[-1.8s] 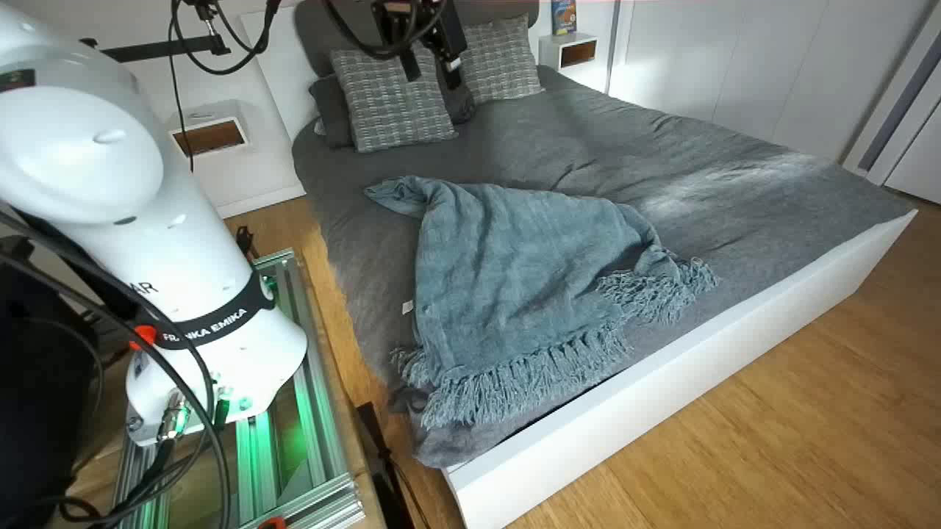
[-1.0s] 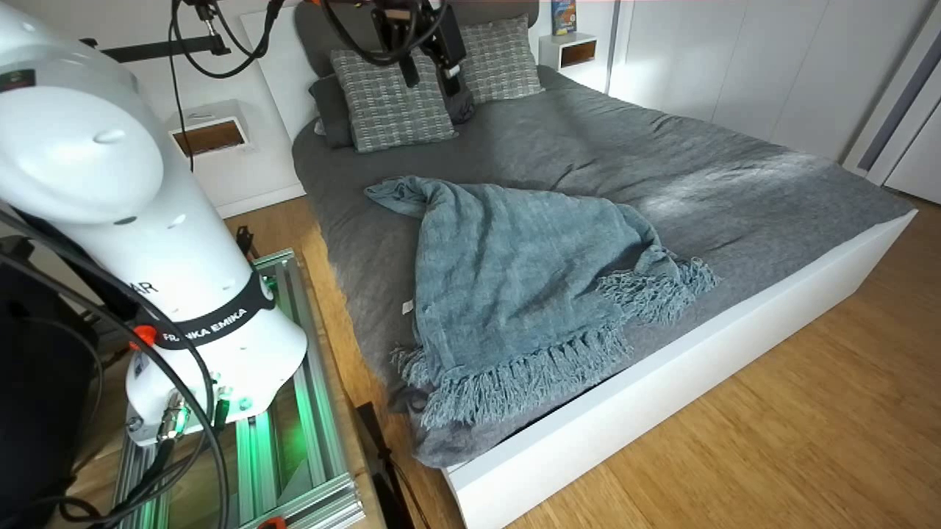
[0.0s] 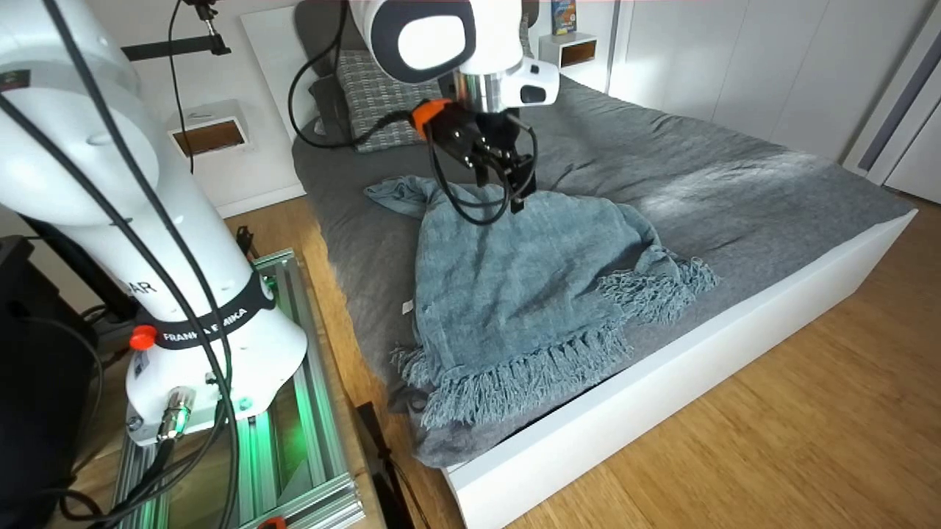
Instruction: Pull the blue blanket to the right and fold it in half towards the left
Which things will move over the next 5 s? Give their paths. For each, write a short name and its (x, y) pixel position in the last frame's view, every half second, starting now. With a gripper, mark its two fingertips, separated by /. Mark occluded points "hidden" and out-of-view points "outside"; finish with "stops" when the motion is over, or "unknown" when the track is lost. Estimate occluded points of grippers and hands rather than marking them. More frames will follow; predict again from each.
gripper: (517, 208)/(485, 185) (543, 261)/(515, 234) (562, 299)/(535, 271) (567, 302)/(540, 273) (593, 319)/(569, 291) (595, 334)/(575, 304) (601, 335)/(582, 307) (594, 327)/(581, 309) (590, 315)/(588, 310) (605, 303)/(602, 300) (634, 272)/(631, 269)

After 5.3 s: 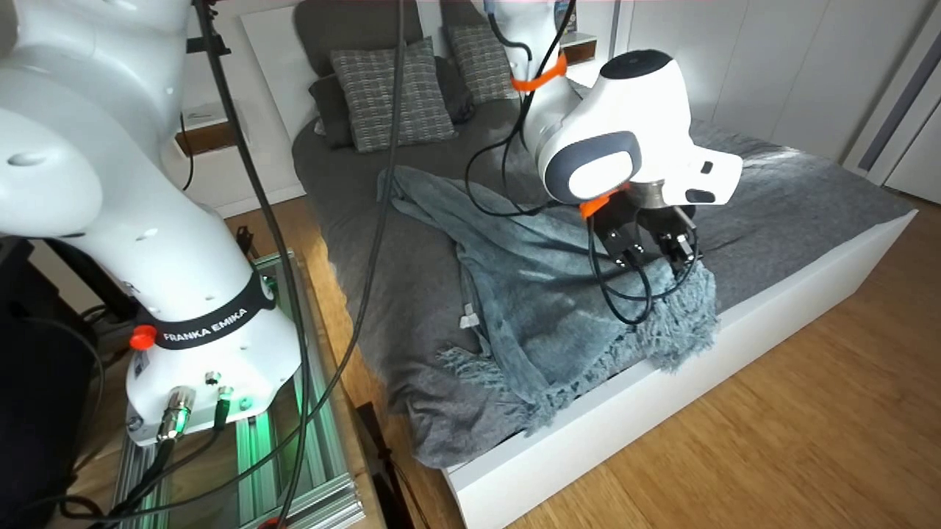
blue fringed blanket: (563, 289) (623, 331) (642, 348) (662, 367) (683, 387) (664, 367) (611, 326) (578, 309) (568, 302) (554, 291) (518, 275)
gripper: (681, 272)/(678, 268) (790, 329)/(785, 323) (774, 324)/(769, 319) (839, 403)/(833, 396) outside (840, 306)/(832, 302) (664, 217)/(659, 215) (584, 192)/(580, 189) (584, 194)/(579, 192) (534, 166)/(530, 165) (453, 145)/(450, 144)

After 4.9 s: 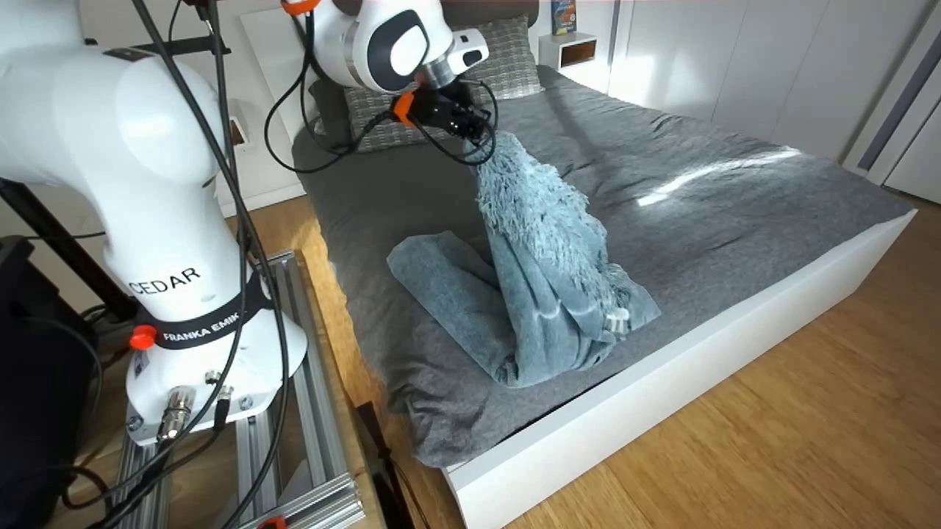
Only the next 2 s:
blue fringed blanket: (525, 276) (501, 272) (501, 282) stops
gripper: (476, 148)/(473, 148) (421, 158)/(418, 157) (443, 200)/(433, 196) (469, 176)/(441, 169) (488, 173)/(448, 166)

